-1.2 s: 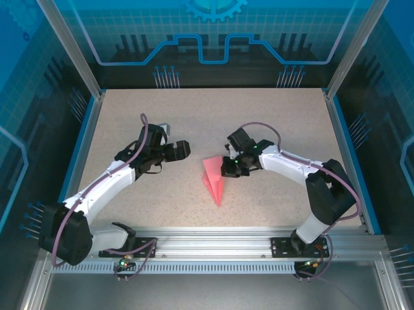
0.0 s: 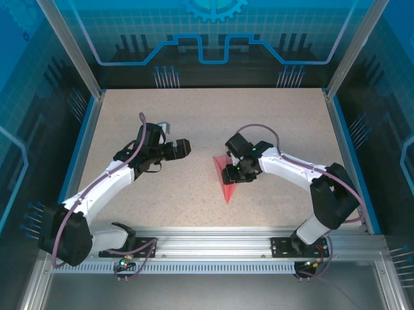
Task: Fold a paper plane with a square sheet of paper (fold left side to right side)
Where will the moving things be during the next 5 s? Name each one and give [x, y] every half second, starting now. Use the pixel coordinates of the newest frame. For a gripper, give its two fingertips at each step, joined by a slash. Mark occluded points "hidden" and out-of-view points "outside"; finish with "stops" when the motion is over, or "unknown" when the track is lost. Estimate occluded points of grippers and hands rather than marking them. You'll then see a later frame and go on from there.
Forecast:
pink paper plane: [226, 175] [226, 175] [226, 176] [225, 175] [230, 163] [236, 146] [236, 148] stops
robot's left gripper: [166, 149]/[187, 146] [166, 149]/[187, 146] [166, 149]/[186, 146] [166, 149]/[186, 146] [166, 149]/[186, 146] [167, 150]/[187, 147] [169, 151]/[188, 148] [169, 151]/[188, 148] [169, 151]/[188, 148] [164, 147]/[184, 143] [137, 141]/[159, 135]
robot's right gripper: [227, 181]/[238, 180] [226, 184]/[234, 183] [224, 185]/[232, 184] [222, 186]/[229, 185] [229, 172]/[229, 172] [236, 154]/[236, 154] [235, 157]/[238, 157] [235, 158]/[239, 158] [236, 157]/[241, 156] [239, 148]/[253, 147] [283, 148]/[308, 153]

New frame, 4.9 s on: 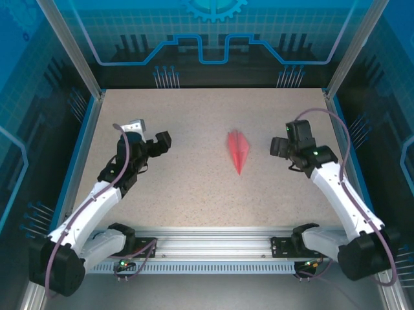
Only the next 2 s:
robot's left gripper: [143, 139]/[165, 134] [119, 148]/[143, 142] [136, 147]/[158, 148] stops
robot's right gripper: [277, 145]/[300, 149] [283, 160]/[306, 163] [271, 148]/[293, 146] [266, 147]/[288, 144] [267, 147]/[288, 144]

